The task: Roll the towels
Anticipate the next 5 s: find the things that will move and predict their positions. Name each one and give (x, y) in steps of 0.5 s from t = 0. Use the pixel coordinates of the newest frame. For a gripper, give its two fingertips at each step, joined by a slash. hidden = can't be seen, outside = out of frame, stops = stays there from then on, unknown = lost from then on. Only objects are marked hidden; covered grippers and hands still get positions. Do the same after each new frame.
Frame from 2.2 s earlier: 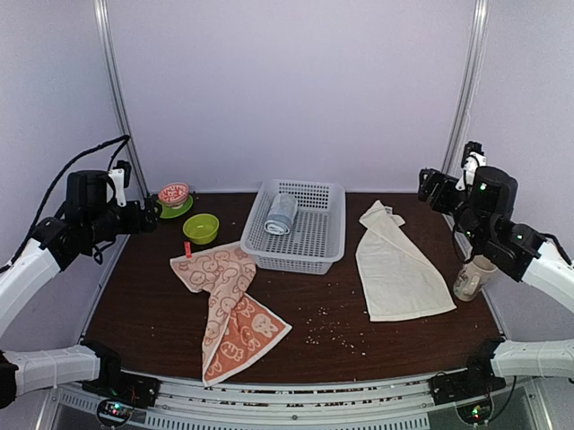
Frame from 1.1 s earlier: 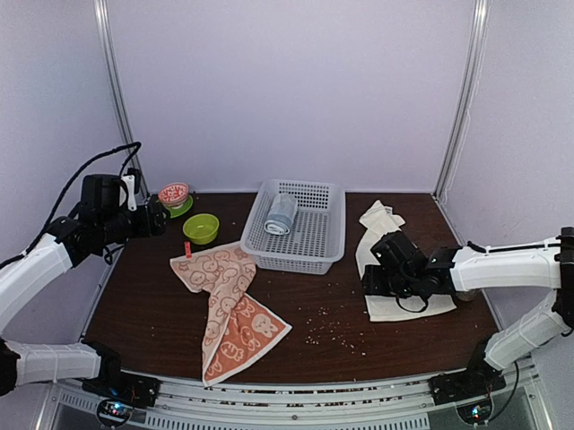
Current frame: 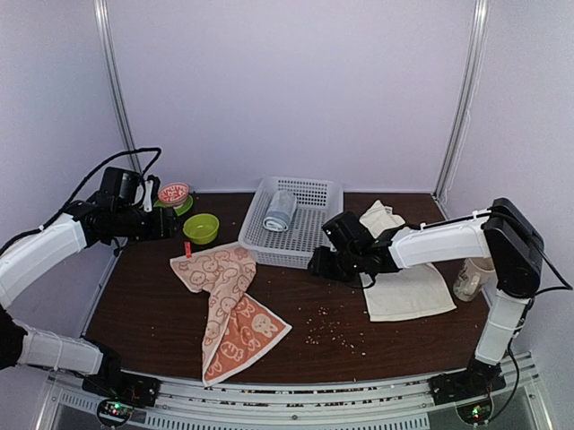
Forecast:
orange patterned towel: (231, 306) (231, 306) (231, 306) (231, 306) (232, 307) (266, 308) (307, 301) (315, 312) (319, 343) (323, 335) (319, 311)
white plastic basket: (292, 222) (291, 216) stops
robot's left gripper: (160, 229)/(183, 225) (160, 232)/(183, 229) (152, 240)/(175, 236) (143, 254)/(165, 248) (142, 258)/(164, 251) (145, 259)/(167, 252) (188, 268)/(211, 266) (156, 236)/(179, 229) (208, 272)/(232, 273) (250, 268)/(269, 277) (176, 196)/(199, 201)
robot's right gripper: (310, 265)/(327, 270) (306, 251)/(322, 257) (290, 270)/(313, 271) (286, 335)/(306, 328) (282, 333)/(289, 330) (337, 274)/(337, 274) (369, 308)/(369, 308) (353, 249)/(354, 249) (378, 303)/(378, 303) (379, 273)/(379, 273) (339, 123)/(339, 123)

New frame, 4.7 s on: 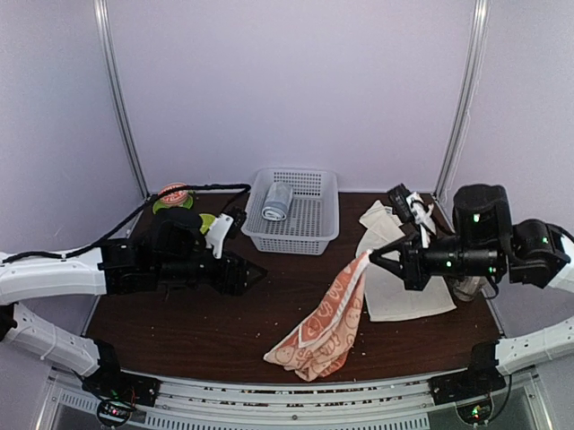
orange patterned towel: (326, 329) (314, 295) (321, 302) (327, 309) (328, 311) (325, 303) (314, 311) (301, 317) (287, 321) (278, 323) (279, 323)
robot's left gripper: (245, 261)/(265, 272) (138, 189)/(163, 189) (217, 249)/(245, 261) (249, 258)/(274, 266) (253, 260)/(277, 263) (242, 265)/(264, 266) (219, 237)/(241, 242) (157, 247)/(180, 249) (172, 285)/(195, 283) (191, 328)/(209, 323) (197, 329)/(208, 327)
robot's right gripper: (372, 256)/(372, 256) (377, 174)/(377, 174) (398, 268)/(398, 268) (415, 288)/(415, 288) (415, 296)/(415, 296) (393, 256)/(393, 256) (320, 265)/(320, 265) (205, 299)/(225, 292) (306, 273)/(326, 268) (323, 282)/(342, 277) (329, 274)/(348, 270)

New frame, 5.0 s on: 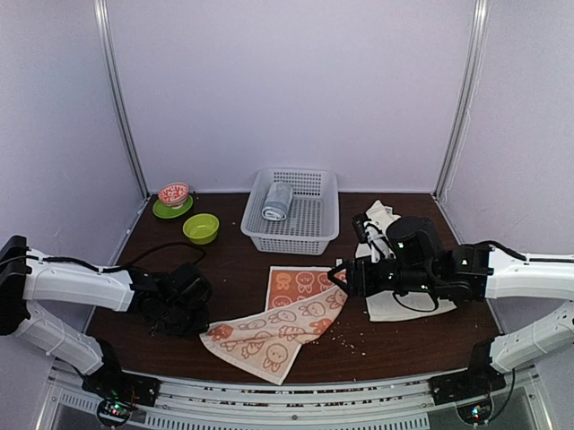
orange patterned towel: (279, 322) (274, 308) (259, 306) (239, 307) (230, 308) (230, 308) (247, 279) (274, 301) (277, 326) (278, 308) (278, 309)
robot's left gripper: (198, 329)/(208, 326) (207, 284)/(208, 284) (176, 270)/(176, 270) (151, 266)/(152, 266) (152, 269)/(152, 269) (151, 271)/(151, 271) (141, 255)/(141, 255) (147, 254)/(147, 254) (167, 272)/(168, 273) (179, 252)/(180, 252) (179, 269)/(180, 269)
robot's right gripper: (329, 274)/(348, 270) (338, 262)/(358, 260) (350, 260)/(369, 264) (330, 263)/(348, 272) (324, 273)/(340, 282) (323, 277)/(332, 283) (357, 236)/(358, 236) (426, 251)/(427, 251) (396, 284)/(396, 284) (377, 266)/(377, 266) (370, 264)/(371, 264)

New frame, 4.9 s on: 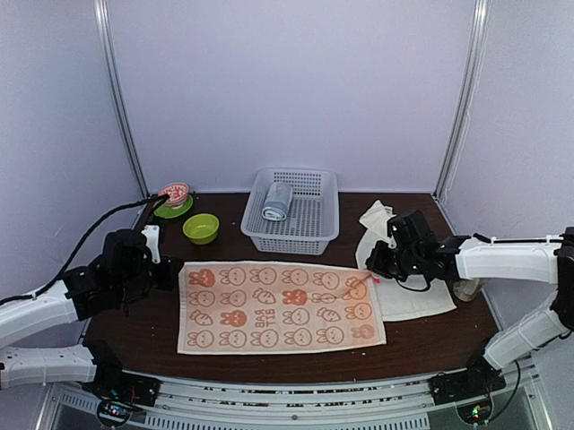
orange patterned towel: (278, 307) (281, 321) (281, 324) (282, 327) (282, 327) (282, 327) (282, 327) (282, 327) (282, 328) (284, 330) (285, 332)
robot's left gripper: (181, 262)/(181, 262) (174, 288)/(175, 288) (179, 306)/(179, 306) (177, 312)/(178, 312) (161, 306)/(186, 302) (175, 318)/(189, 315) (174, 325)/(186, 322) (175, 325)/(185, 322) (187, 323)/(189, 323) (191, 325)/(191, 325) (192, 326)/(192, 326)
robot's right gripper: (368, 262)/(369, 262) (381, 283)/(381, 283) (378, 300)/(378, 301) (377, 310)/(377, 310) (374, 301)/(394, 307) (375, 307)/(388, 310) (379, 321)/(387, 322) (380, 324)/(383, 325) (382, 325)/(382, 325) (384, 331)/(384, 331) (387, 347)/(391, 347)

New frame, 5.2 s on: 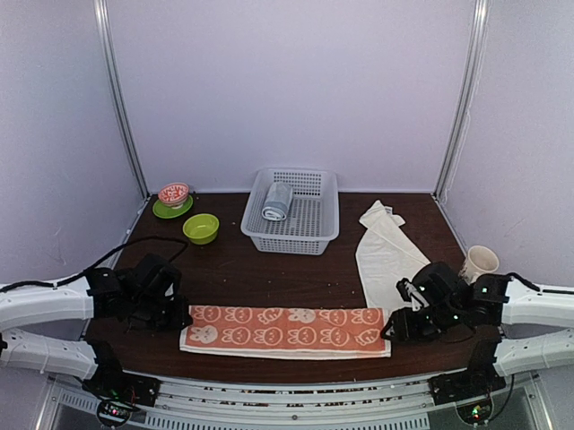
robot's left gripper: (191, 321)/(191, 321) (224, 316)/(224, 316) (229, 314)/(230, 314) (223, 316)/(223, 316) (220, 319)/(220, 319) stops
robot's right gripper: (381, 335)/(399, 336) (345, 340)/(357, 338) (299, 347)/(313, 337) (300, 354)/(310, 343) (305, 352)/(309, 348) (307, 349)/(307, 348) (300, 349)/(308, 341) (302, 354)/(308, 347) (306, 349)/(306, 348) (304, 344)/(304, 344) (299, 351)/(308, 340)

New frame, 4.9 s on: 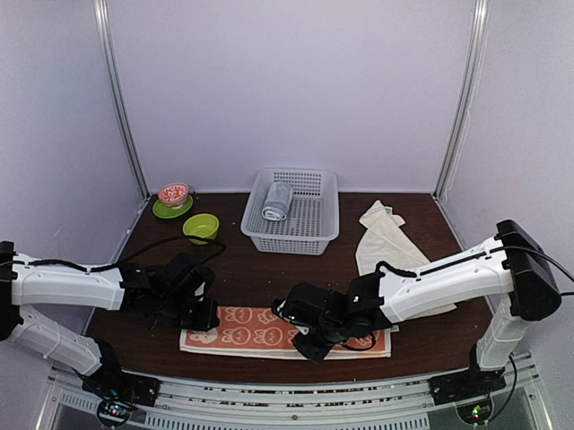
robot's left gripper: (217, 322)/(217, 322) (217, 322)/(217, 322) (217, 323)/(217, 323) (217, 323)/(217, 323) (217, 324)/(217, 324) (217, 325)/(217, 325) (218, 329)/(218, 329) (217, 333)/(217, 333) (211, 306)/(225, 307) (226, 320)/(226, 320) (211, 323)/(212, 323)
robot's right gripper: (299, 348)/(308, 338) (304, 352)/(309, 345) (308, 348)/(308, 347) (305, 342)/(305, 341) (306, 355)/(307, 354) (320, 339)/(333, 328) (371, 323)/(386, 321) (381, 315)/(396, 315) (384, 318)/(403, 320) (375, 325)/(393, 330) (358, 317)/(376, 322)

